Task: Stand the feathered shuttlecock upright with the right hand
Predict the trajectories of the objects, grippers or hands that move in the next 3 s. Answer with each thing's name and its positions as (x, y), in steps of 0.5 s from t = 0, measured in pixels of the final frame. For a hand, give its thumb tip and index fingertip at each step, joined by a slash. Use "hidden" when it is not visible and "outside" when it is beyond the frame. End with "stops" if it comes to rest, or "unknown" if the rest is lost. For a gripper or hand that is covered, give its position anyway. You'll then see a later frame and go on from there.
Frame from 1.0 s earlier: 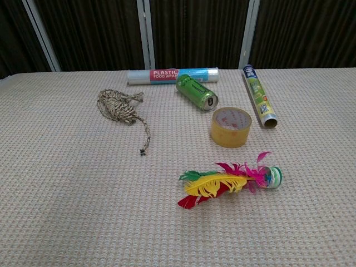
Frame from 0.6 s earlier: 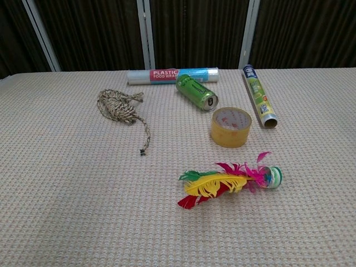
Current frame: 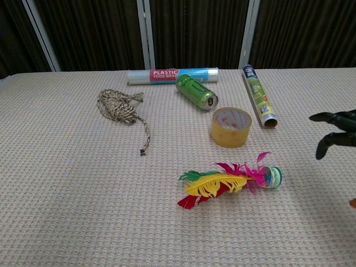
colorful feathered shuttlecock: (231, 182) (231, 182) (231, 182) (232, 185) (247, 172) (276, 148) (298, 145)
five-fingered robot right hand: (350, 203)/(319, 158) (288, 203)/(261, 164) (261, 203)/(236, 165) (235, 207)/(219, 178) (244, 182)/(242, 167) (271, 151)/(278, 141) outside

